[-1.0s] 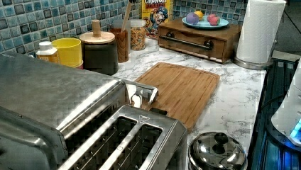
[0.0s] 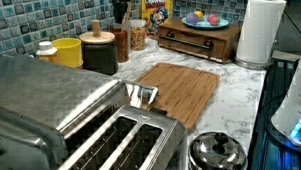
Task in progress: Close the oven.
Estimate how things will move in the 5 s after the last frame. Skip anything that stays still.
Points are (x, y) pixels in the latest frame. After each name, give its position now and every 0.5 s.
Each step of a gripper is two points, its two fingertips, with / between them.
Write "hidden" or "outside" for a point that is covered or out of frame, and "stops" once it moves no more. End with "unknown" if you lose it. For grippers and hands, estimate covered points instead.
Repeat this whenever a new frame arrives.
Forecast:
toaster oven door: (112, 91) (112, 91) (112, 91) (112, 91) (112, 92) (111, 90) (110, 88) (107, 86) (101, 82) (96, 78) (90, 75)
black robot gripper: (118, 23)/(120, 21) (127, 35)/(129, 33) (135, 51)/(137, 49) (126, 69)/(129, 68) (119, 84)/(121, 82) (118, 83)/(120, 81) (118, 81)/(120, 79) (112, 78)/(114, 76) (103, 73)/(105, 71) (93, 68)/(96, 66) (86, 66)/(89, 64)

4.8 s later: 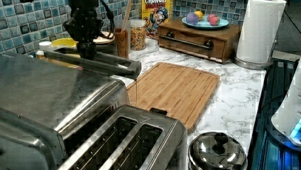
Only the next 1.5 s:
toaster oven door: (92, 76) (87, 75) (85, 75) (85, 75)
black robot gripper: (87, 65)/(90, 63) (84, 69)/(86, 67) (80, 61)/(82, 59) (76, 42)/(79, 40)

